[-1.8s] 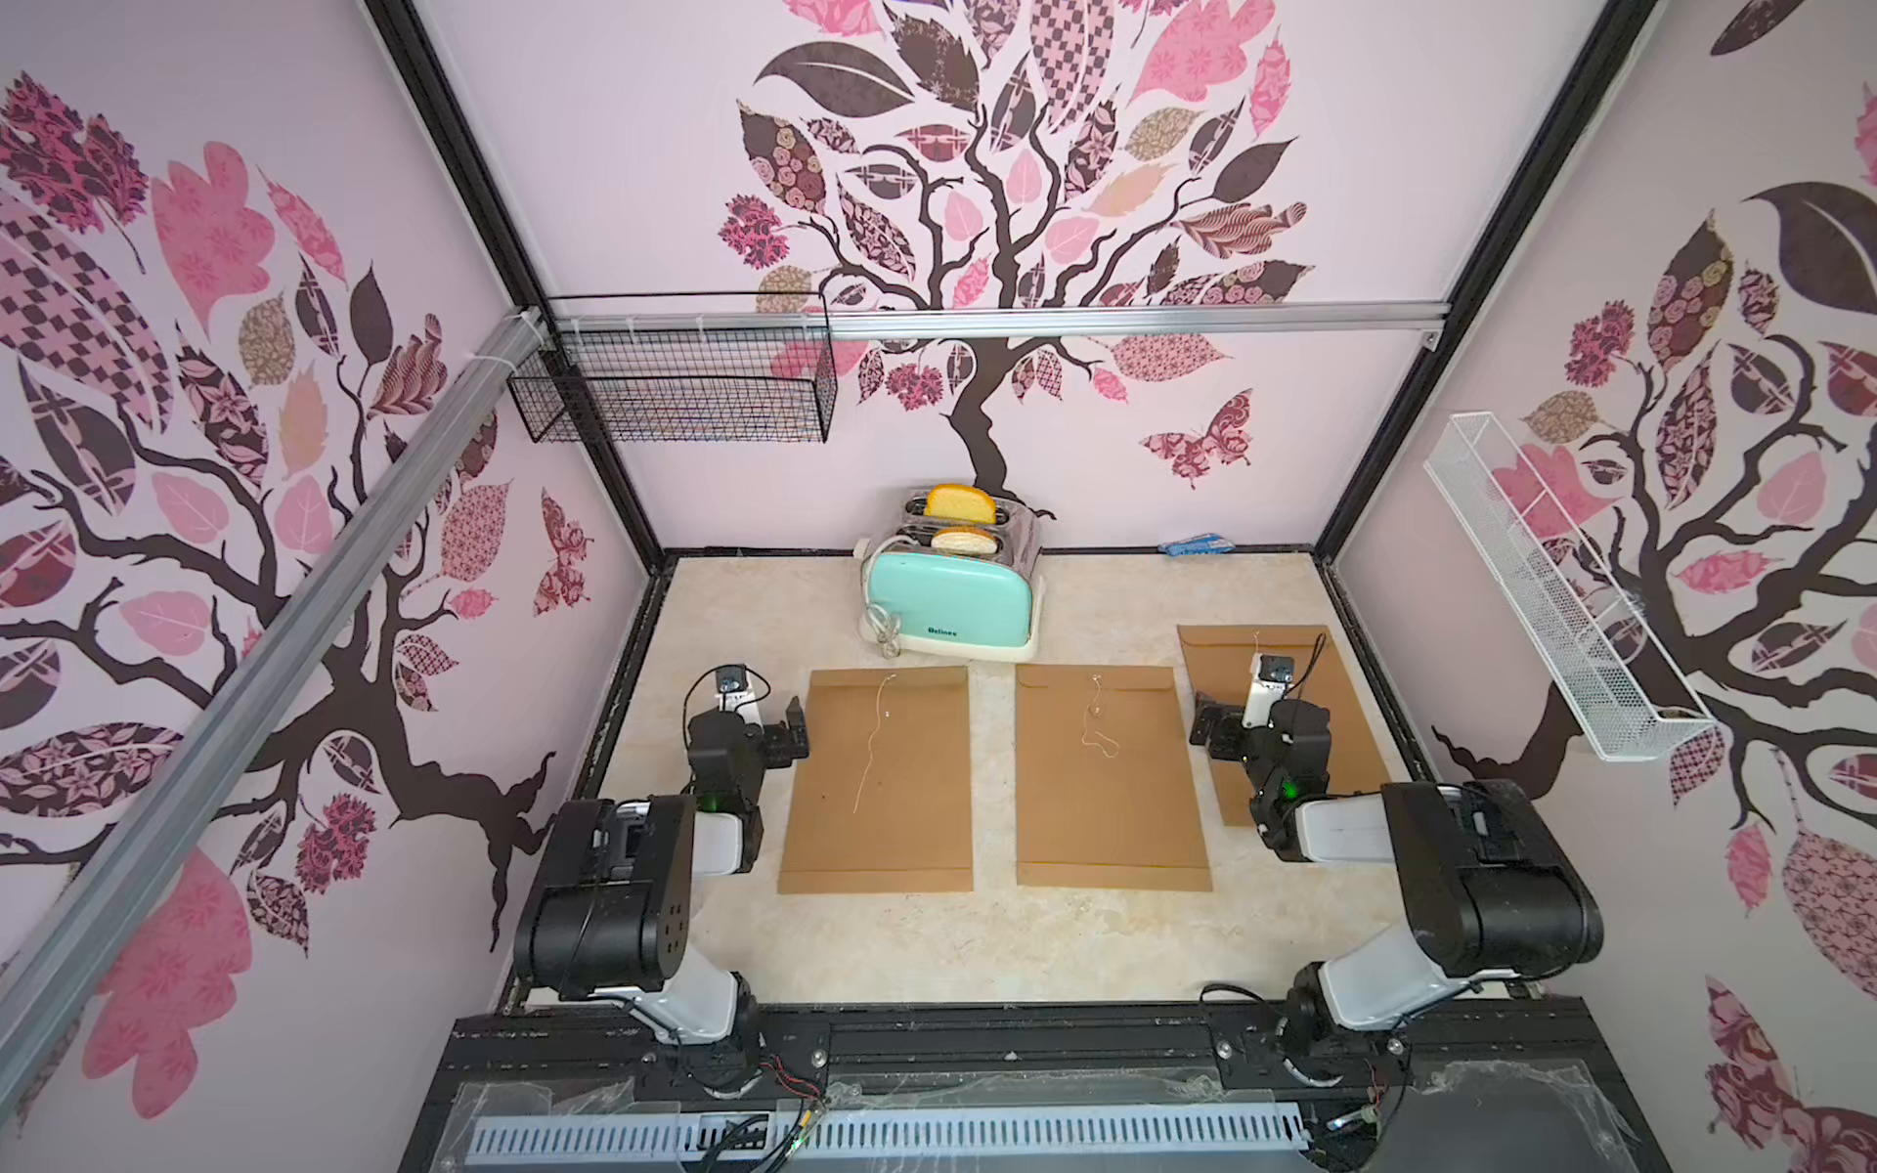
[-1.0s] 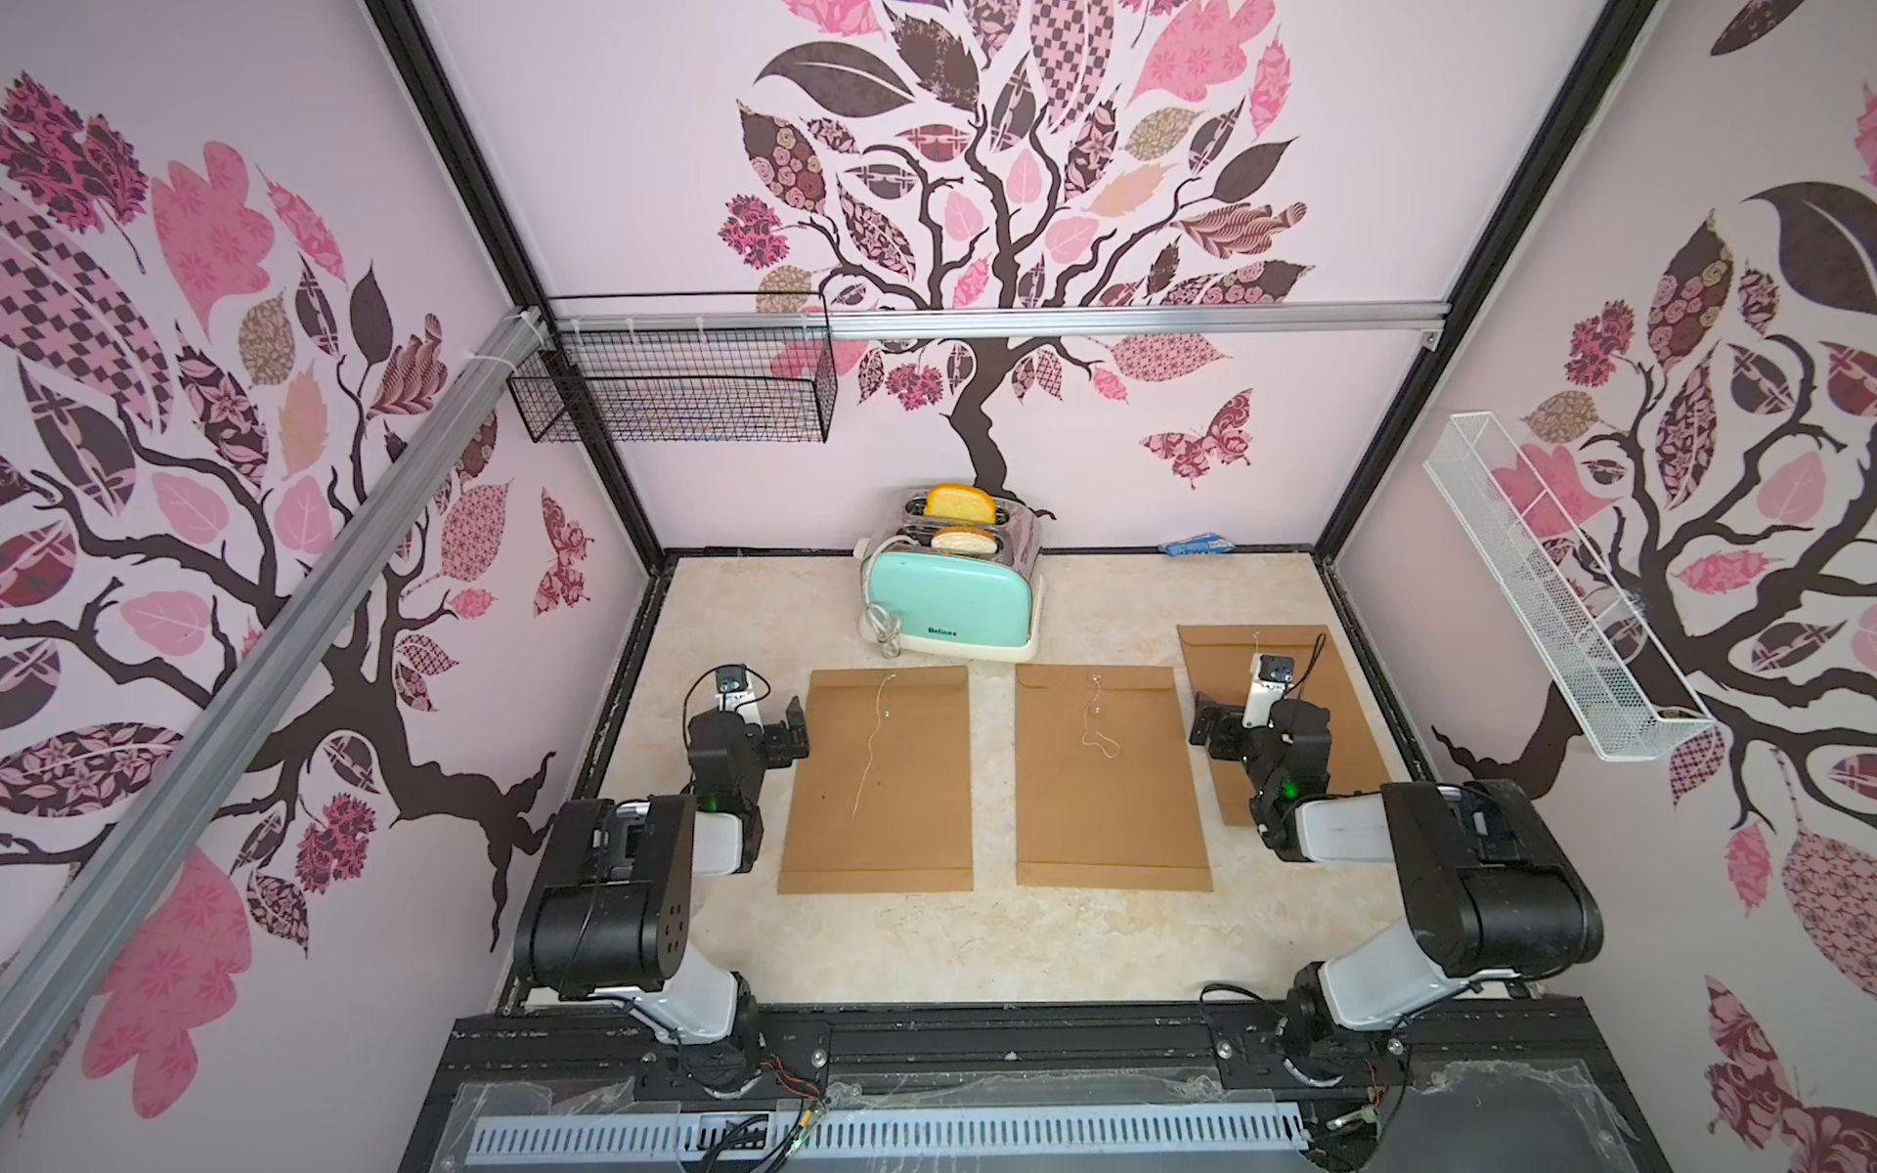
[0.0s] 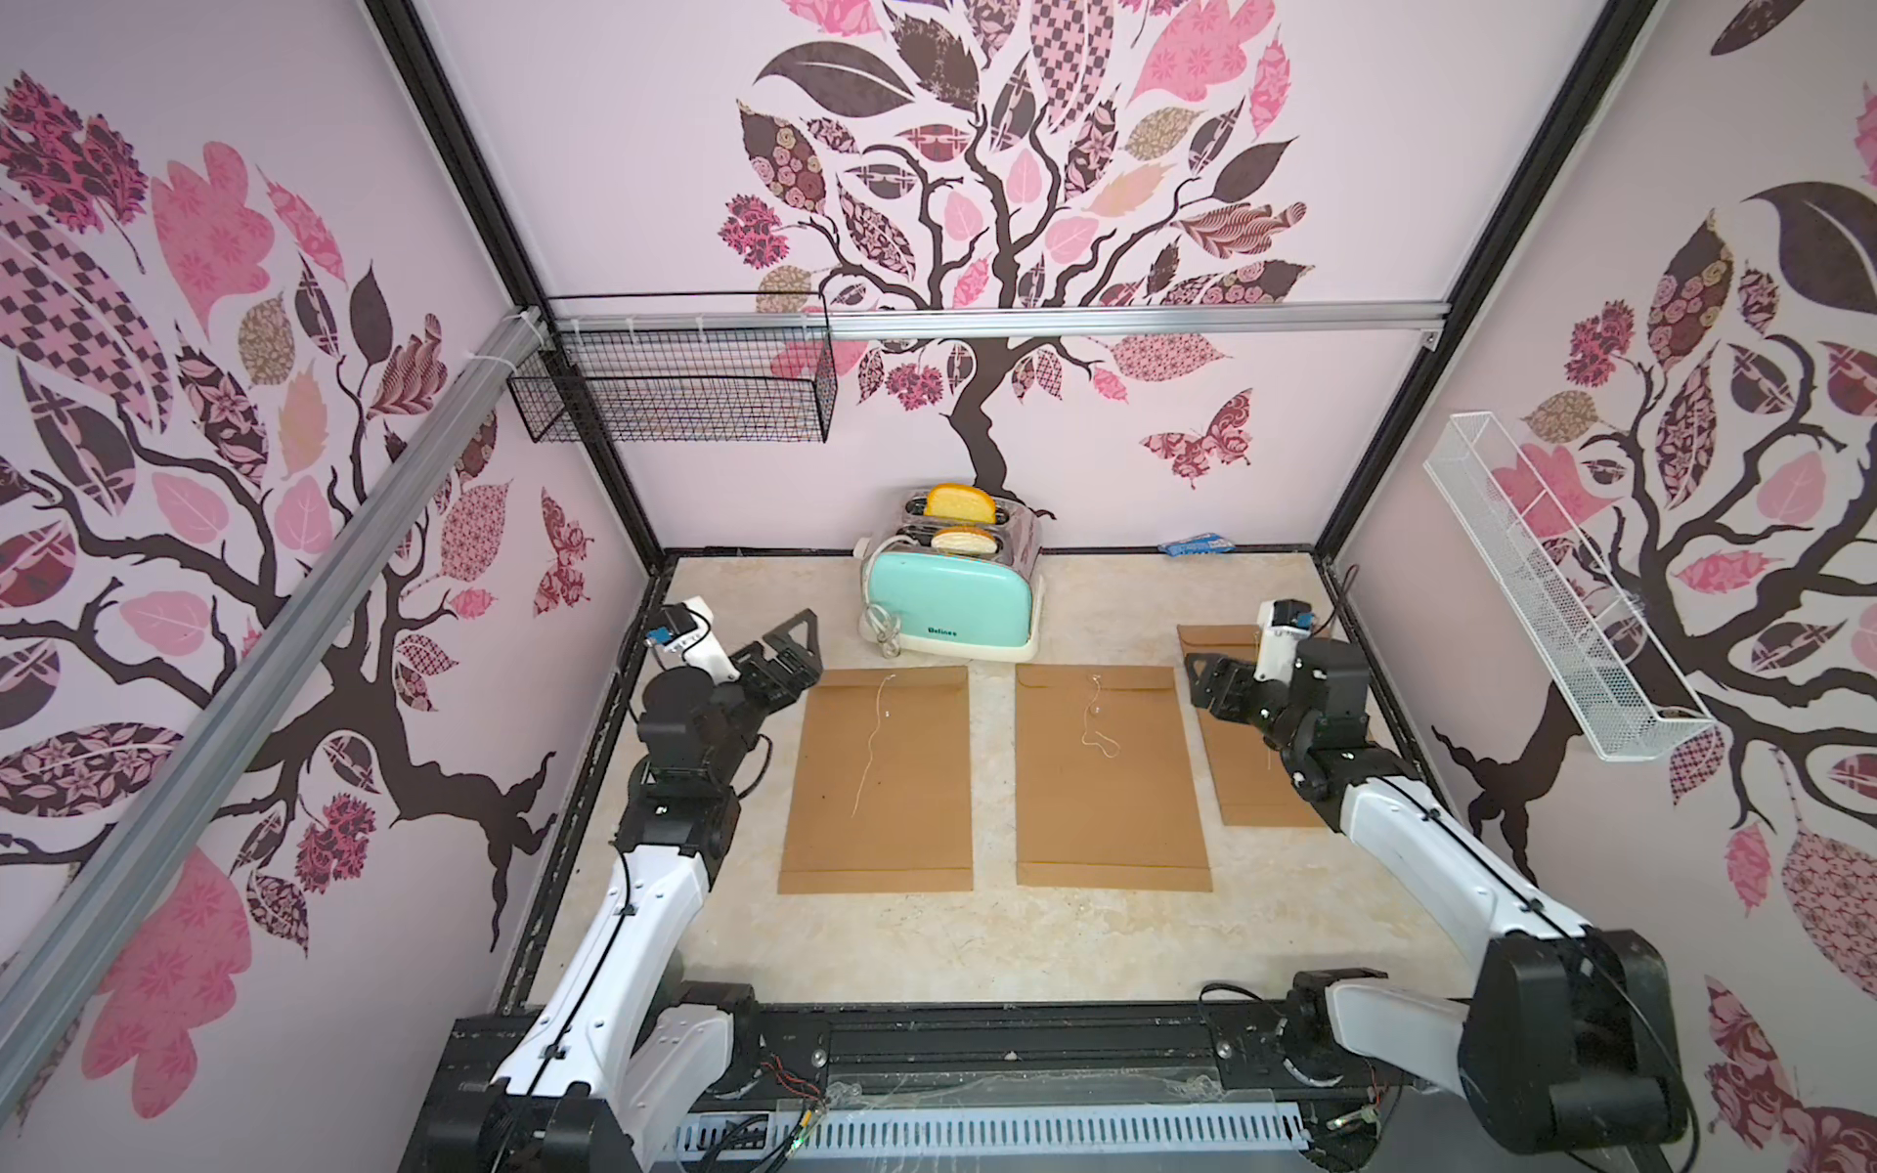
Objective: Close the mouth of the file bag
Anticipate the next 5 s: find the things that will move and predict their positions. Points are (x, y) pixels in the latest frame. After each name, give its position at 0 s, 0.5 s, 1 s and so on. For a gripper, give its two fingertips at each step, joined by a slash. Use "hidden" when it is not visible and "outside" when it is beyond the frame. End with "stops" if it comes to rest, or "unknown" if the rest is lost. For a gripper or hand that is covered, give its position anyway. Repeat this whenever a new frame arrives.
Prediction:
brown paper file bag with string: (1109, 774) (1109, 774) (1109, 774) (1109, 781) (1109, 816) (1107, 814) (1100, 801) (1103, 783) (1101, 792) stops
robot's left gripper: (777, 646)/(822, 619) (986, 761)/(1030, 741) (1005, 760)/(1051, 737) (1017, 769)/(1054, 749) (1018, 817)/(1049, 804) (1025, 811)/(1034, 808) (1023, 789)/(1028, 787) (992, 769)/(1022, 760) (996, 733)/(1027, 725) (999, 775)/(1038, 766) (1019, 779)/(1028, 776)
robot's right gripper: (1185, 662)/(1233, 672) (1152, 718)/(1189, 732) (1154, 739)/(1193, 754) (1151, 750)/(1186, 765) (1155, 780)/(1188, 798) (1162, 796)/(1187, 810) (1172, 789)/(1173, 790) (1183, 754)/(1184, 755) (1183, 754)/(1184, 755) (1185, 781)/(1185, 782) (1181, 784)/(1182, 785)

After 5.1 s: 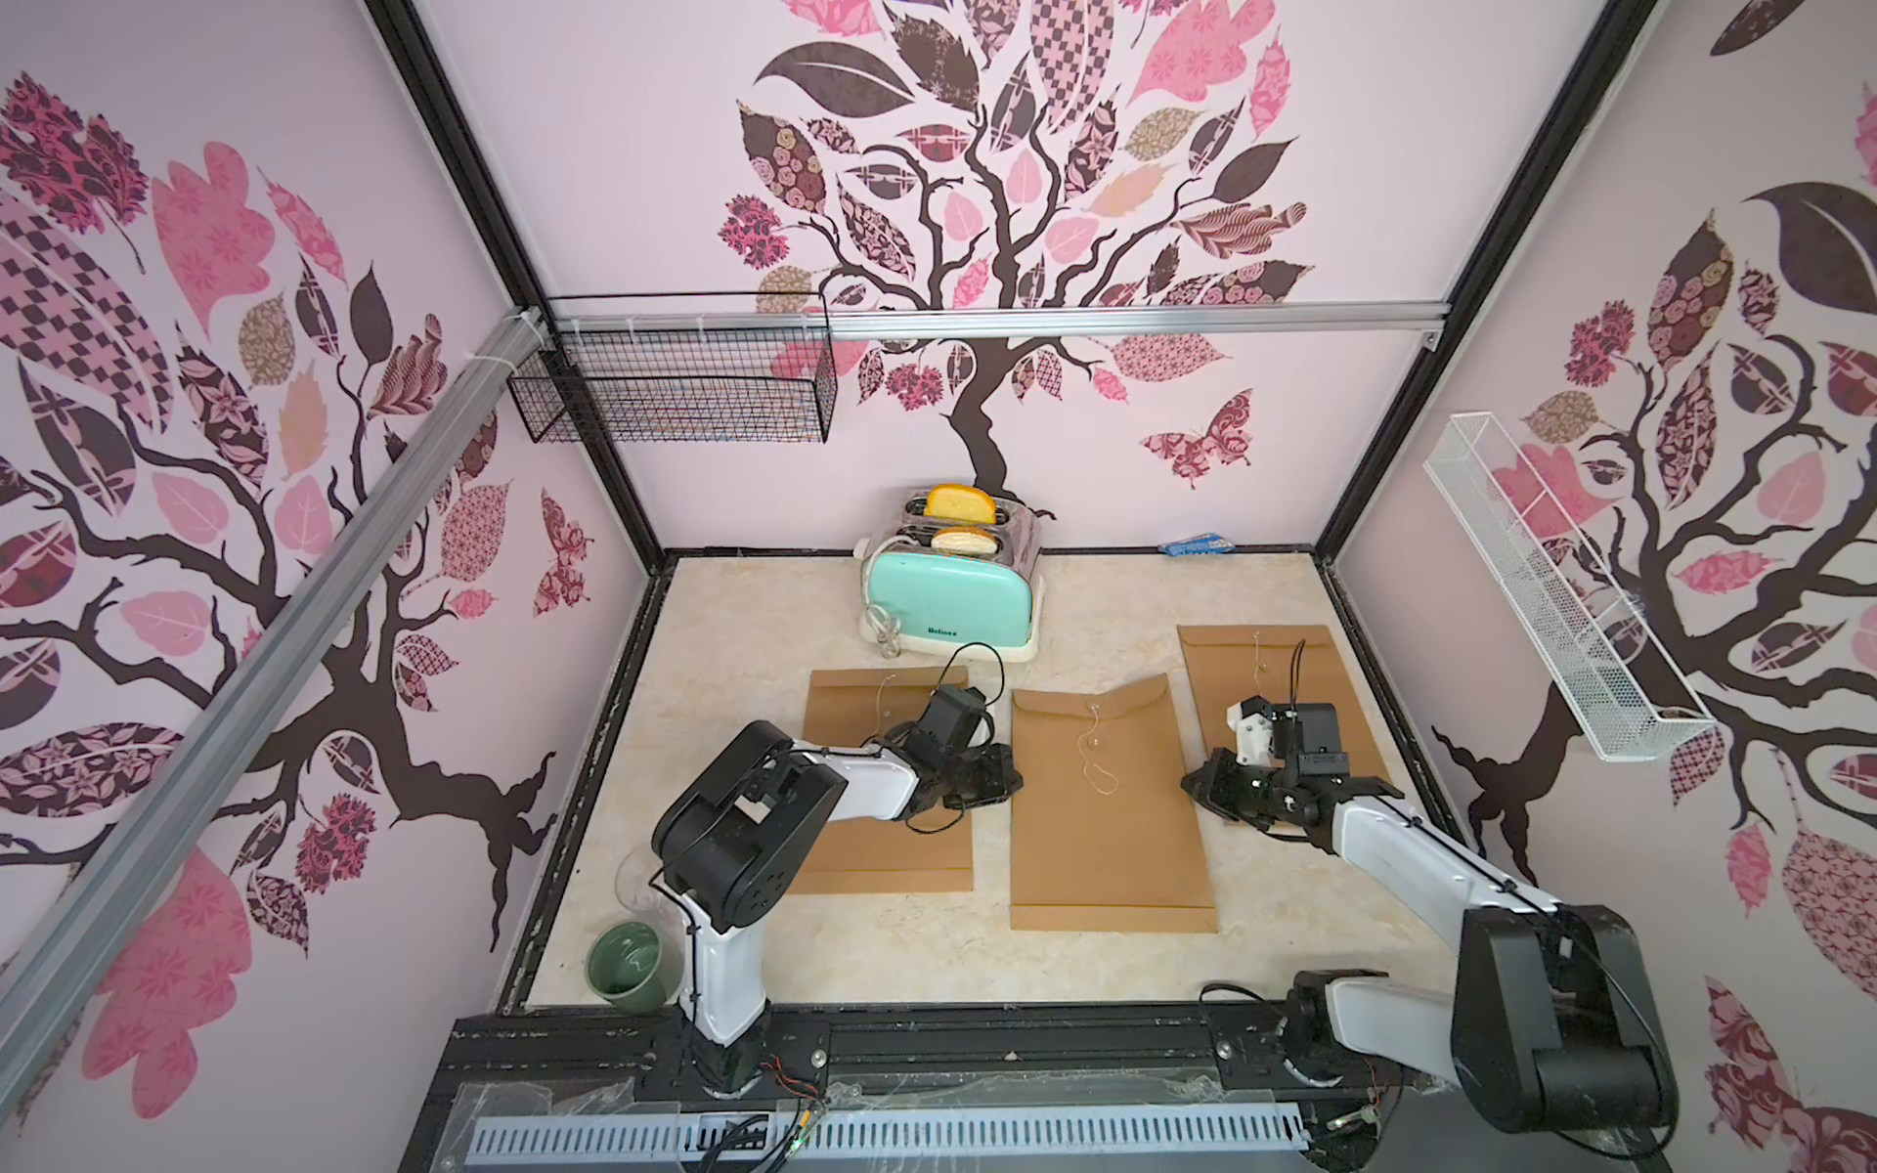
brown paper file bag with string: (1106, 804) (1103, 806) (1091, 789) (1082, 791) (1079, 785) (1081, 772) (1104, 729) (1128, 676) (1140, 637) (1140, 622) (1119, 654)
robot's left gripper: (1022, 784)/(1022, 784) (1023, 775)/(1023, 775) (1024, 756)/(1024, 756) (1012, 770)/(1012, 770) (1011, 761)/(1011, 761) (1006, 757)/(1006, 757) (986, 743)/(999, 746) (936, 605)/(975, 632) (914, 525)/(940, 554) (975, 556)/(992, 589) (959, 553)/(977, 585)
robot's right gripper: (1182, 783)/(1183, 783) (1172, 773)/(1196, 786) (1176, 700)/(1217, 710) (1143, 651)/(1171, 662) (1135, 669)/(1146, 676) (1145, 664)/(1146, 668) (1151, 653)/(1151, 653) (1201, 574)/(1201, 574) (1228, 525)/(1227, 525) (1220, 515)/(1219, 515) (1208, 530)/(1207, 530)

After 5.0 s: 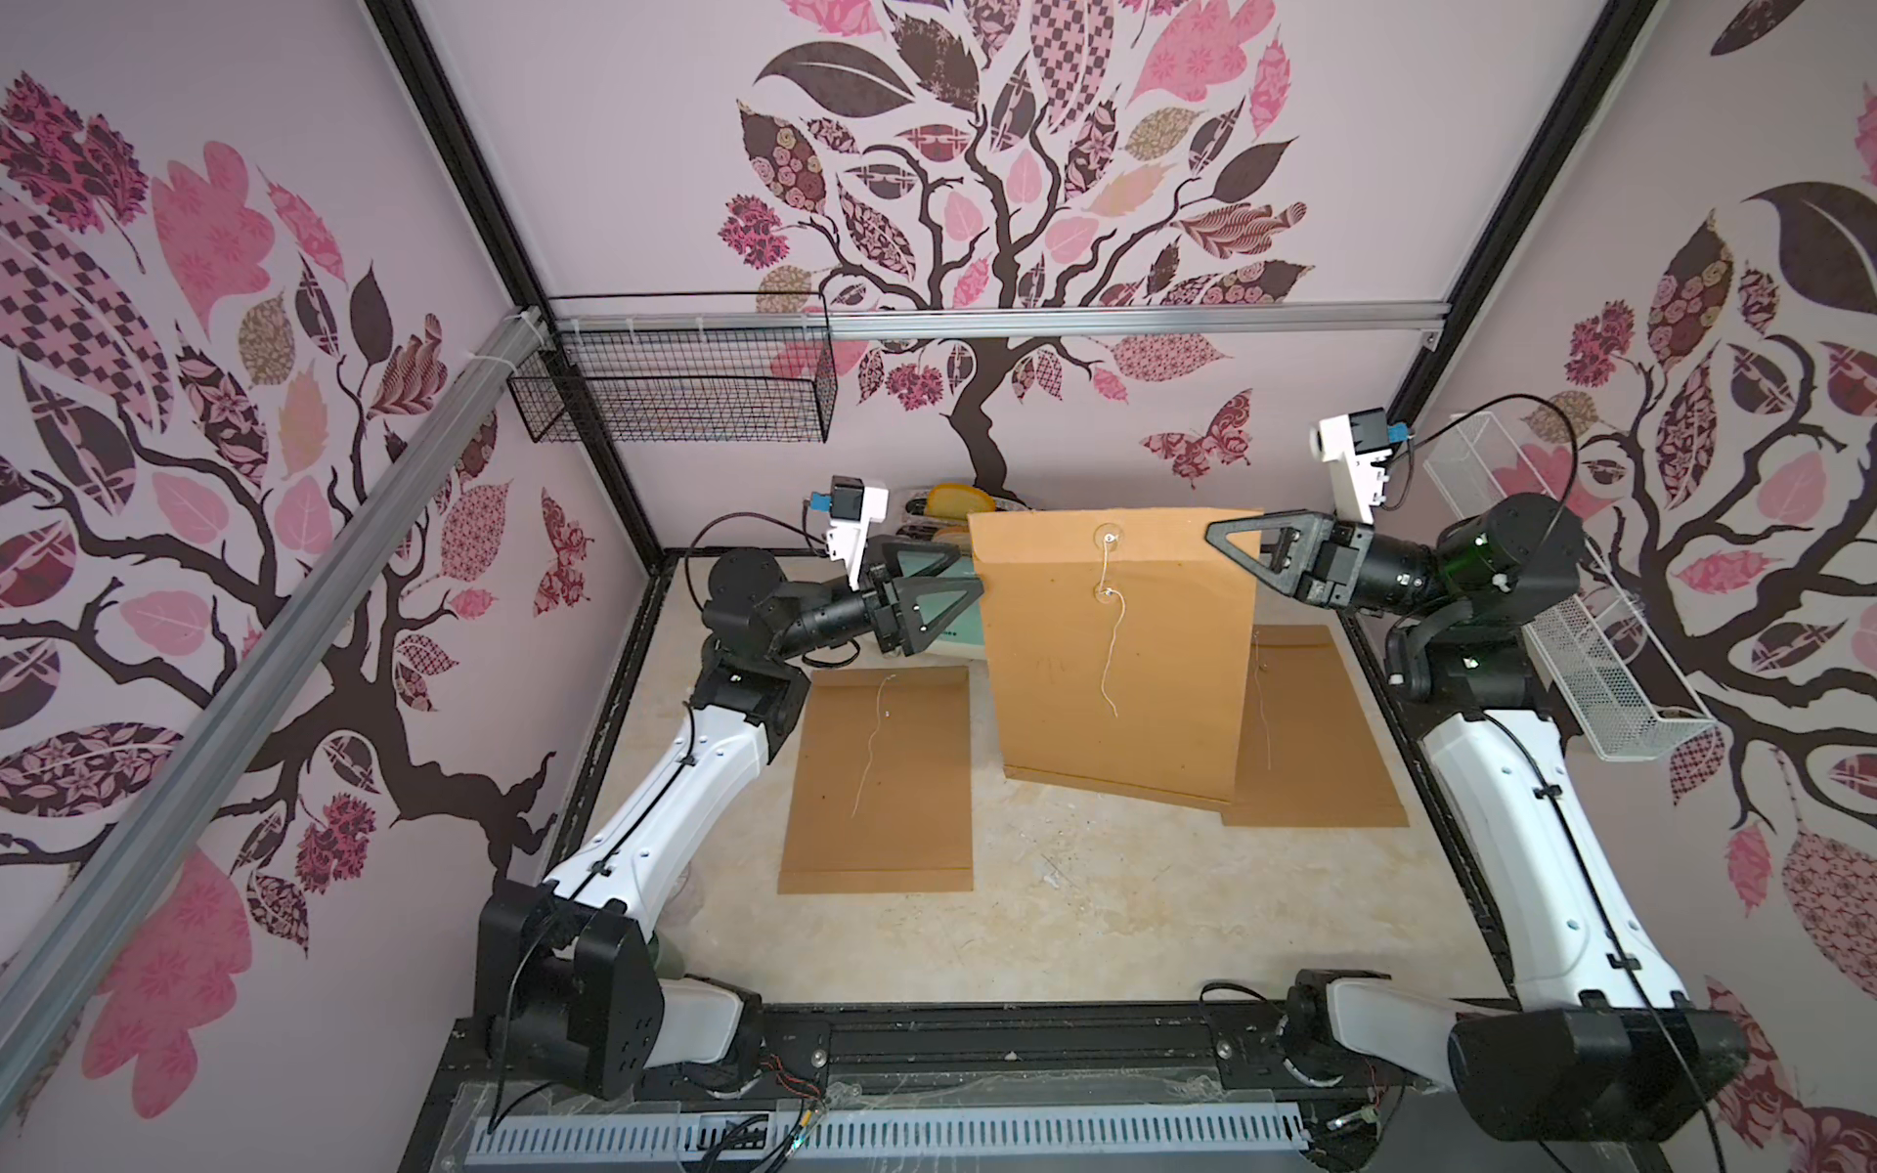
brown paper file bag with string: (1117, 657) (1109, 657) (1102, 668) (1096, 680) (1091, 689) (1090, 695) (1084, 694) (1071, 681) (1066, 672) (1082, 674) (1090, 672)
robot's left gripper: (962, 556)/(980, 587) (989, 591)/(995, 612) (1000, 599)/(1003, 614) (1018, 614)/(1022, 634) (1021, 621)/(1021, 622) (1021, 623)/(1021, 628) (1023, 625)/(1023, 625) (1025, 615)/(1025, 615) (1036, 613)/(1036, 613) (1050, 615)/(1050, 615) (1053, 606)/(1053, 606)
robot's right gripper: (1207, 531)/(1206, 531) (1193, 535)/(1193, 535) (1187, 540)/(1187, 540) (1182, 547)/(1182, 547) (1180, 549)/(1180, 549) (1177, 554)/(1177, 554) (1176, 553)/(1175, 553) (1227, 559)/(1238, 553) (1119, 589)/(1126, 583) (1104, 611)/(1108, 605) (1102, 622)/(1102, 620)

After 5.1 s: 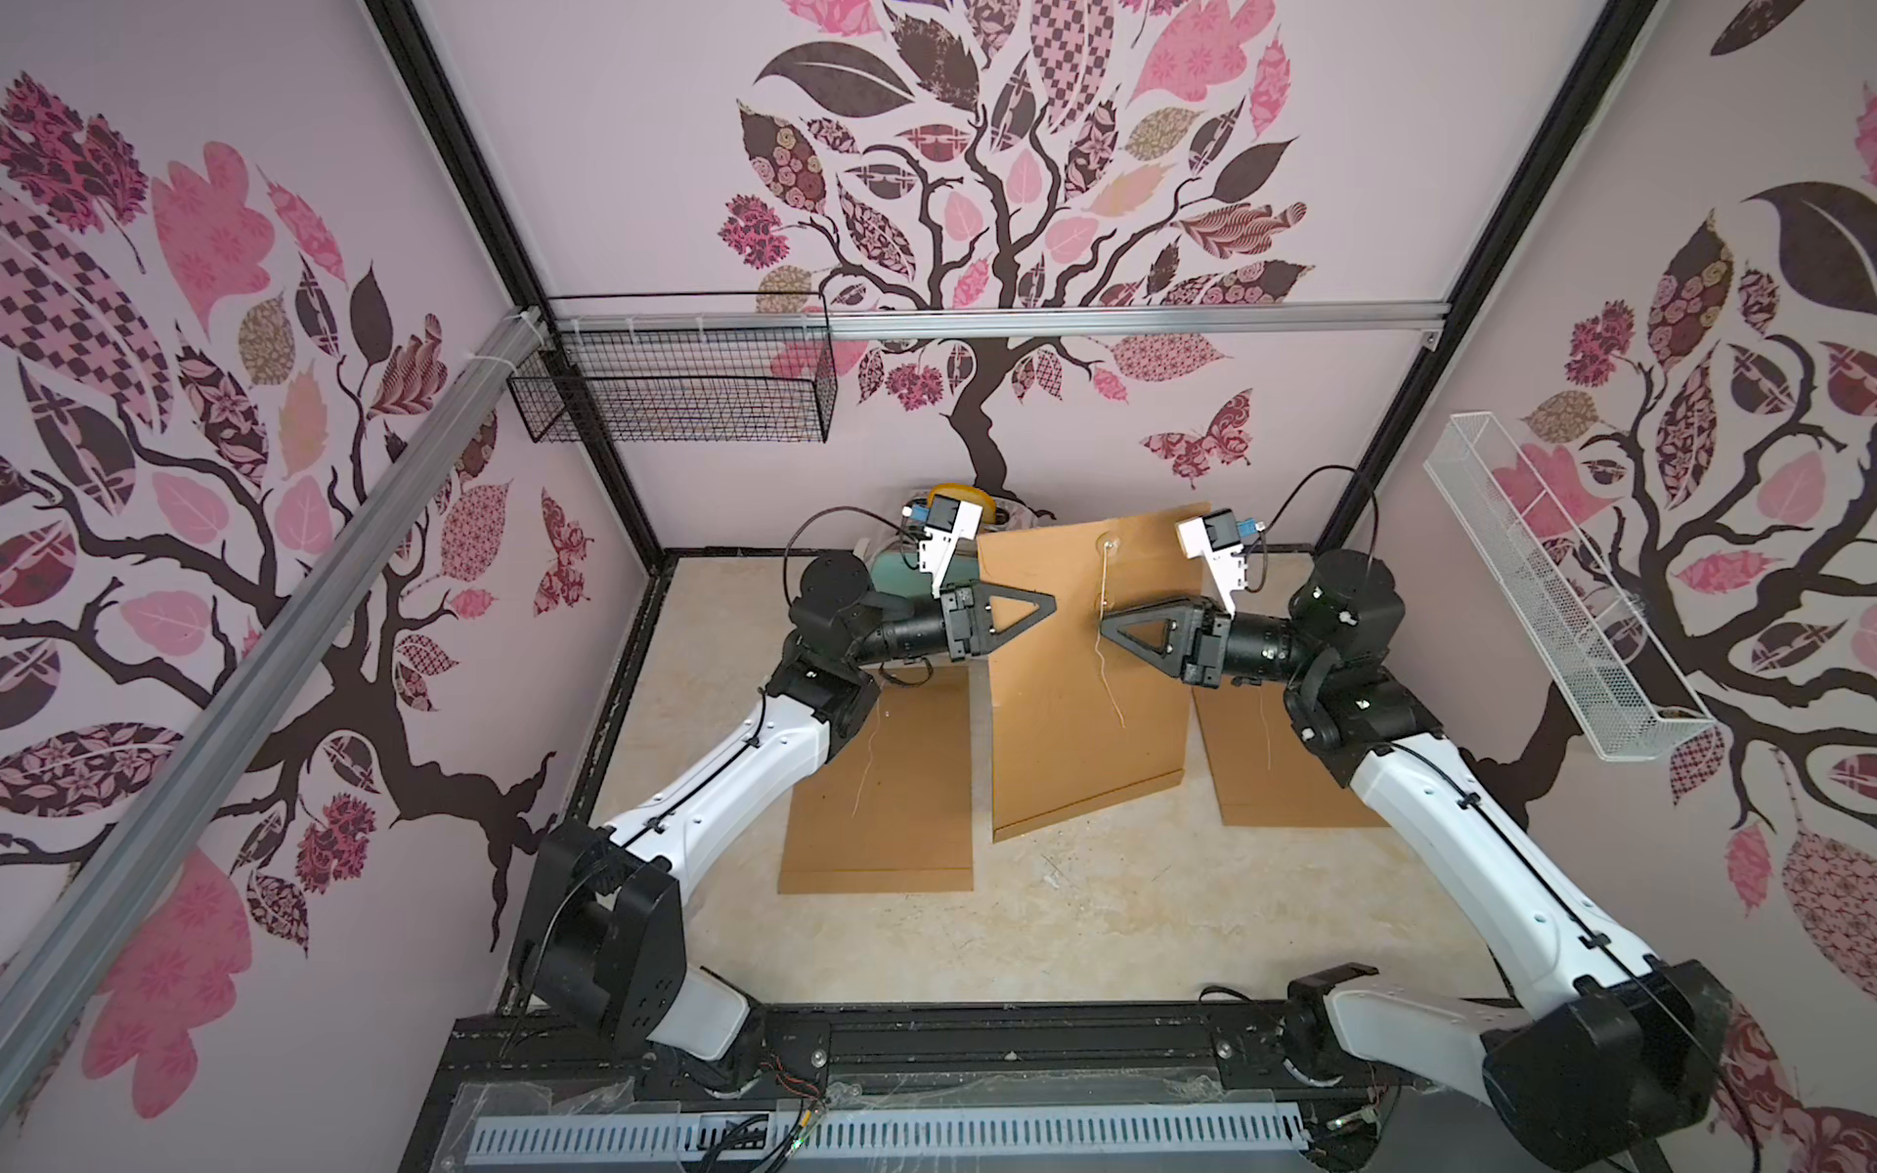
robot's right gripper: (1101, 626)/(1101, 624) (1085, 644)/(1085, 643) (1129, 643)/(1136, 630) (1101, 619)/(1110, 609) (1083, 626)/(1084, 617) (1080, 650)/(1079, 648) (1084, 656)/(1083, 656) (1084, 656)/(1084, 656) (1088, 663)/(1089, 663) stops

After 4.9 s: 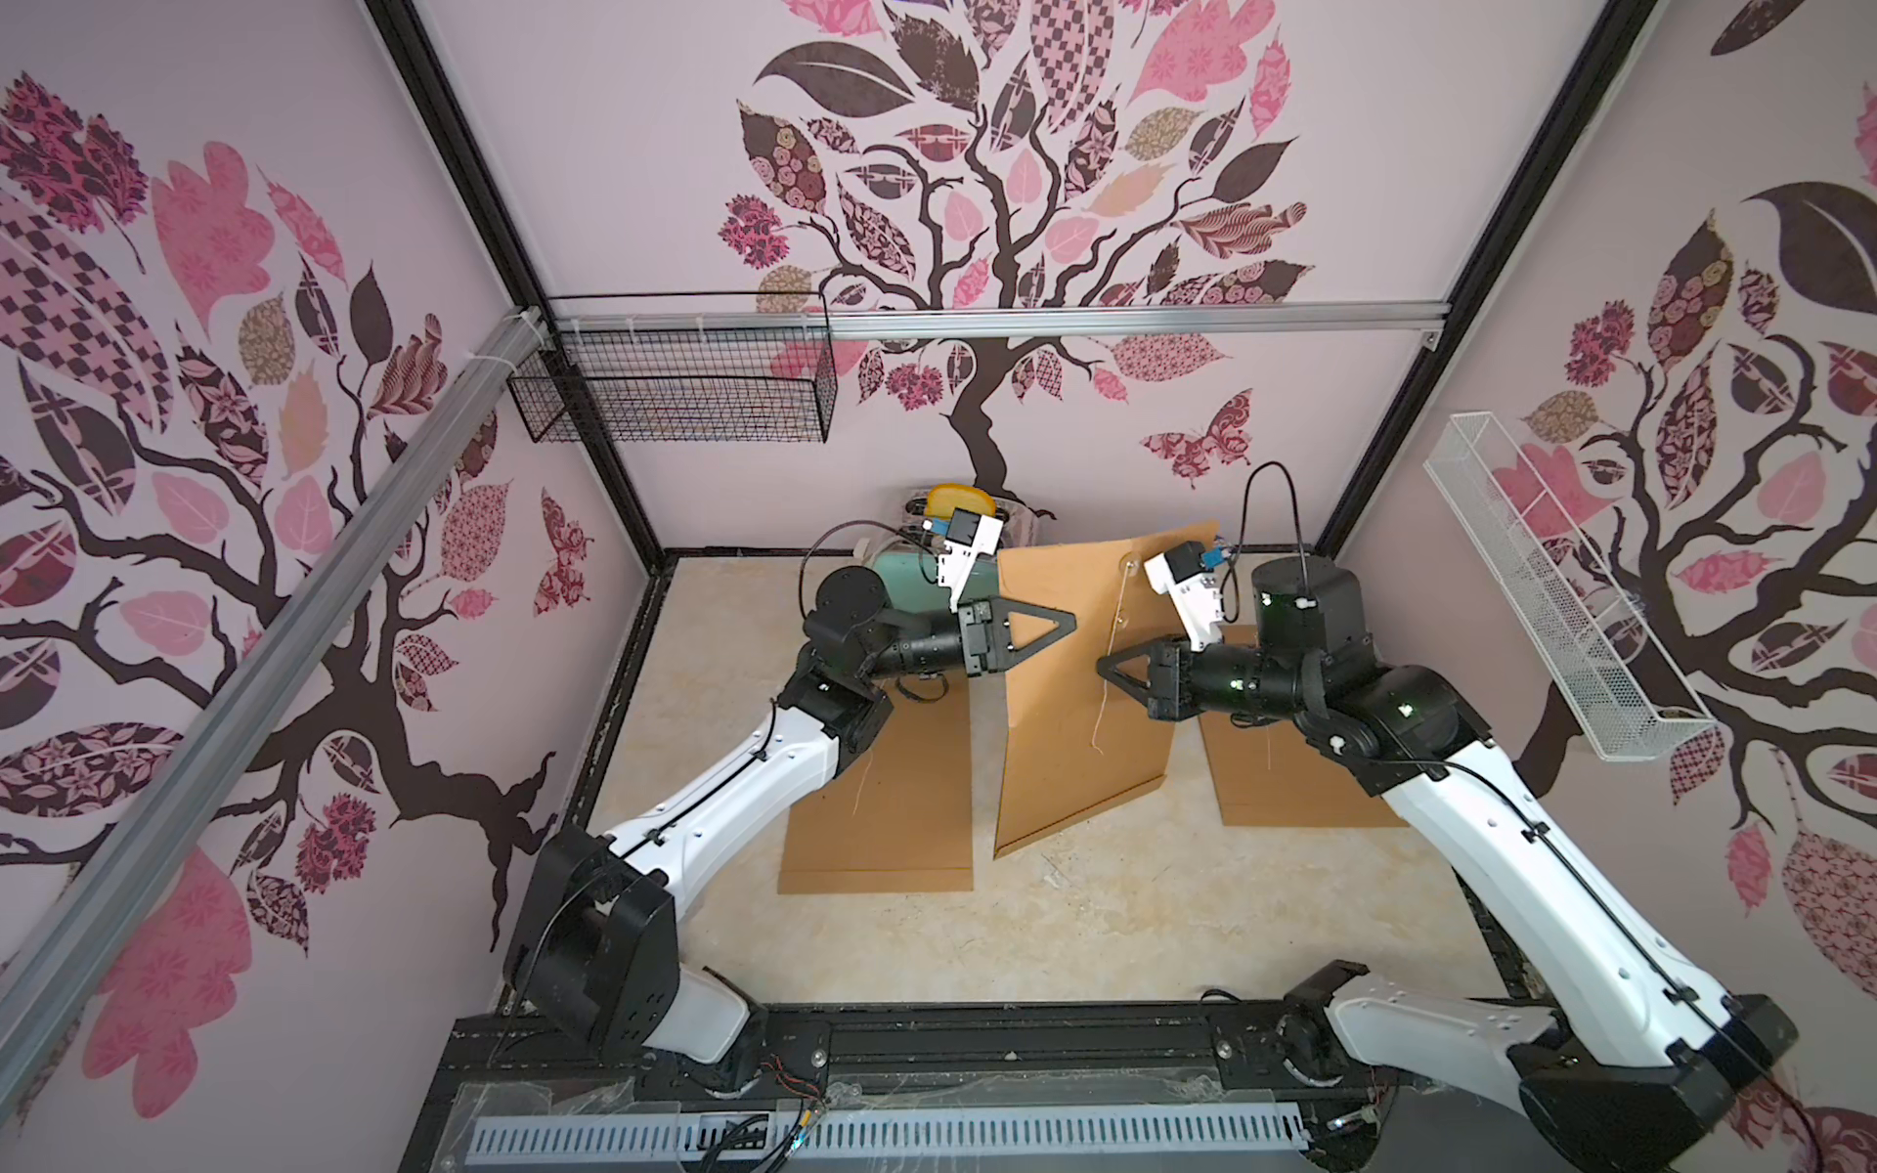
robot's right gripper: (1099, 667)/(1099, 667) (1084, 668)/(1085, 668) (1107, 652)/(1108, 651) (1109, 667)/(1110, 666) (1099, 669)/(1102, 668) (1108, 673)/(1109, 673) (1108, 675)/(1109, 674) (1097, 687)/(1098, 687) (1101, 676)/(1102, 676) (1129, 667)/(1130, 666) (1164, 645)/(1165, 645)

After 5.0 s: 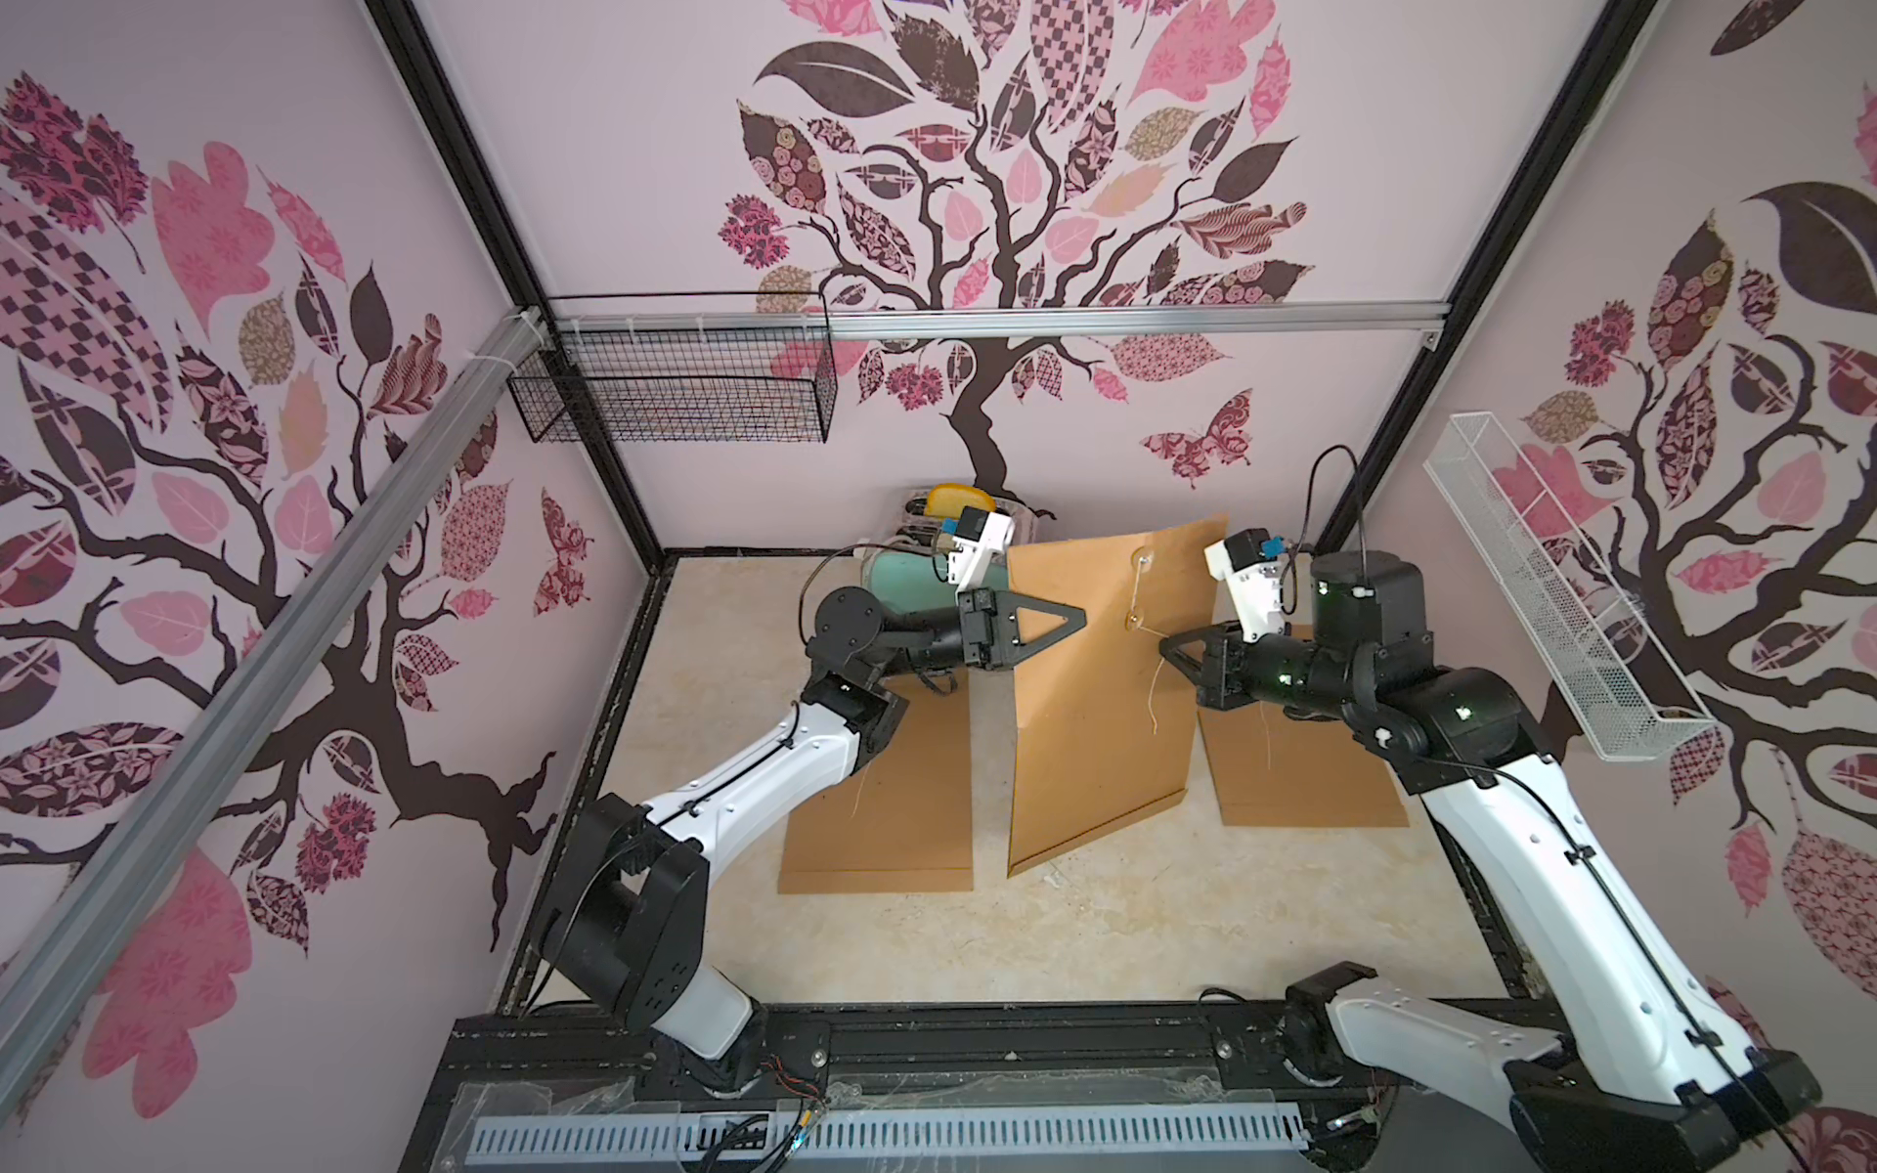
robot's right gripper: (1164, 645)/(1165, 645) (1169, 610)/(1171, 610) (1159, 605)/(1160, 605) (1160, 598)/(1161, 598) (1140, 606)/(1141, 606) (1103, 628)/(1104, 627) (1096, 671)/(1097, 671) (1106, 667)/(1107, 667) (1128, 648)/(1129, 648) (1148, 623)/(1149, 623) (1149, 607)/(1150, 607)

